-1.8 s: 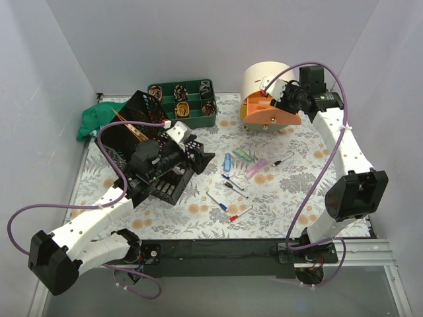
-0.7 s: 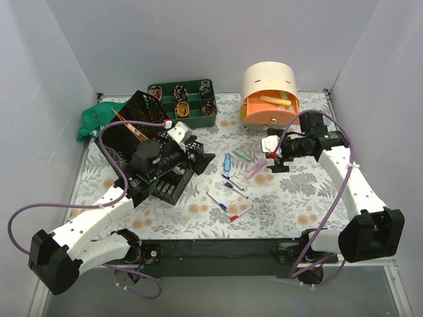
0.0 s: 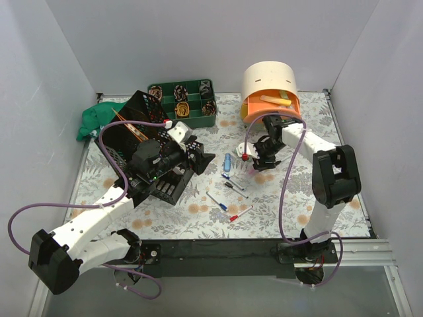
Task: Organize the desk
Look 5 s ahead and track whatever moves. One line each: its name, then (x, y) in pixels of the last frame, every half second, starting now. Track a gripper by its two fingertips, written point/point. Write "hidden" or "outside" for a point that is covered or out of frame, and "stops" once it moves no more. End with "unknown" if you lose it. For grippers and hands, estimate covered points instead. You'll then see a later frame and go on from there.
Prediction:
pink highlighter: (256, 168) (256, 168) (256, 169) (256, 169) hidden hidden (271, 106) (271, 104) (271, 104) (271, 104) hidden
robot's right gripper: (259, 171)/(254, 159) (259, 174)/(255, 165) (256, 174)/(255, 170) (254, 161)/(254, 156) (269, 107)/(271, 101) (279, 100)/(282, 94) (276, 104)/(281, 94) (273, 104)/(277, 97) (273, 133)/(273, 133) (278, 137)/(278, 137) (277, 126)/(277, 126)

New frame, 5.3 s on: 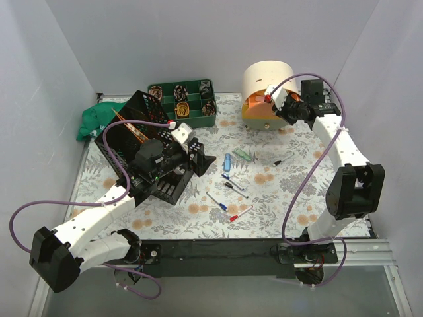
yellow drawer: (268, 111) (268, 111) (268, 111) (268, 111) (268, 111) (268, 111) (268, 111) (269, 113) (270, 121) stops
robot's right gripper: (278, 115)/(278, 114) (272, 105)/(276, 100) (274, 105)/(282, 98) (267, 118)/(275, 111) (268, 119)/(281, 116) (267, 117)/(278, 117) (266, 112)/(275, 112) (267, 112)/(272, 112) (270, 130)/(275, 130) (260, 136)/(279, 132) (264, 163)/(277, 146)

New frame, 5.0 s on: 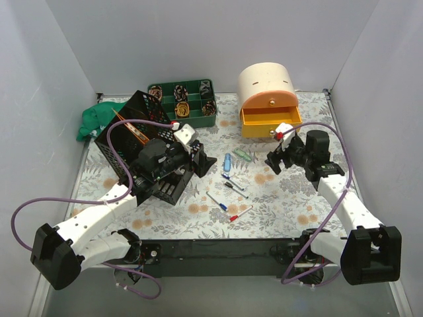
green translucent correction tape: (243, 155) (243, 155) hidden hidden hidden (240, 156) (242, 156) (259, 131) (271, 109) hidden hidden
robot's left gripper: (199, 142)/(217, 159) (204, 146)/(220, 163) (203, 146)/(220, 162) (203, 145)/(220, 162) (203, 145)/(220, 162) (203, 145)/(219, 162) (203, 145)/(219, 162) (203, 145)/(219, 162) (203, 145)/(219, 162) (203, 146)/(220, 163) (211, 151)/(226, 167)
robot's right gripper: (265, 160)/(279, 144) (252, 180)/(257, 160) (241, 169)/(249, 156) (242, 164)/(249, 155) (242, 162)/(248, 155) (241, 160)/(243, 157) (243, 163)/(246, 159) (264, 136)/(267, 131) (278, 116)/(280, 111) (275, 117)/(280, 108) (271, 139)/(287, 122)

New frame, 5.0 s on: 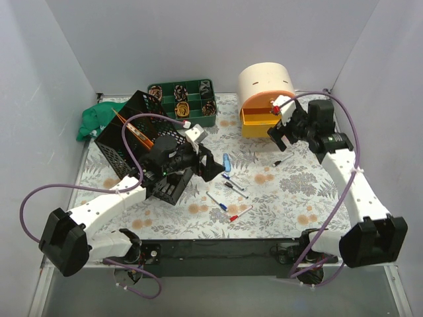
blue translucent correction tape: (227, 162) (227, 162) (229, 162) hidden hidden hidden hidden hidden hidden (256, 121) (256, 121)
robot's left gripper: (211, 152)/(225, 167) (227, 163)/(245, 173) (217, 168)/(239, 172) (218, 164)/(239, 168) (220, 164)/(233, 167) (224, 164)/(229, 166) (233, 144)/(238, 148) (256, 115)/(260, 119) (253, 102)/(270, 119) (217, 120)/(239, 135) (208, 148)/(227, 164)
robot's right gripper: (271, 137)/(287, 119) (275, 151)/(293, 139) (276, 149)/(294, 136) (277, 149)/(295, 137) (277, 149)/(295, 137) (279, 148)/(297, 136) (281, 147)/(299, 136) (282, 146)/(301, 135) (282, 147)/(301, 134) (278, 160)/(286, 147) (281, 150)/(281, 147)

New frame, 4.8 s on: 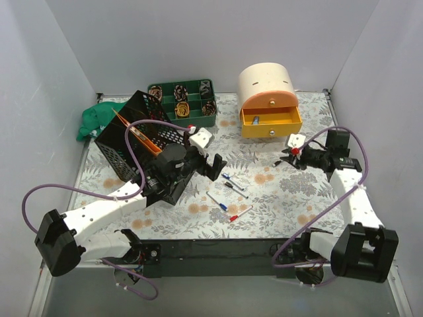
yellow drawer: (271, 124) (271, 123) (269, 121) (268, 115) stops
robot's right gripper: (280, 157)/(282, 151) (280, 141)/(280, 140) (275, 129)/(276, 128) (269, 119)/(273, 115) (268, 127)/(275, 121) (266, 135)/(276, 132) (263, 129)/(272, 132) (263, 124)/(270, 128) (264, 124)/(268, 127) (266, 128)/(269, 130) (267, 141)/(271, 144)

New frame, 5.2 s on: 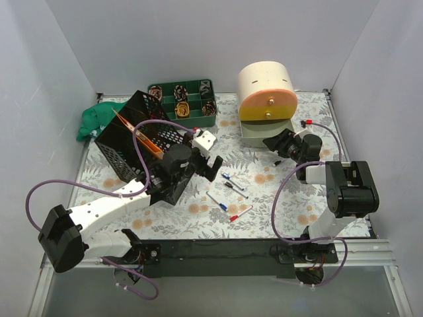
black-capped white marker: (283, 160) (283, 160) (283, 160) (283, 160) (283, 160) (283, 159) (279, 151) hidden (266, 129) hidden (266, 129)
robot's left gripper: (202, 147)/(222, 163) (201, 146)/(221, 162) (201, 145)/(221, 161) (201, 145)/(221, 161) (201, 145)/(221, 162) (201, 145)/(221, 162) (201, 145)/(221, 162) (201, 145)/(221, 162) (202, 146)/(222, 162) (213, 158)/(230, 175) (227, 172)/(244, 176)
robot's right gripper: (265, 139)/(273, 143) (269, 148)/(279, 139) (283, 165)/(282, 145) (284, 161)/(280, 149) (282, 163)/(279, 155) (282, 164)/(281, 162) (280, 162)/(280, 161) (268, 129)/(268, 127) (264, 128)/(265, 118) (258, 148)/(263, 136) (273, 156)/(286, 141)

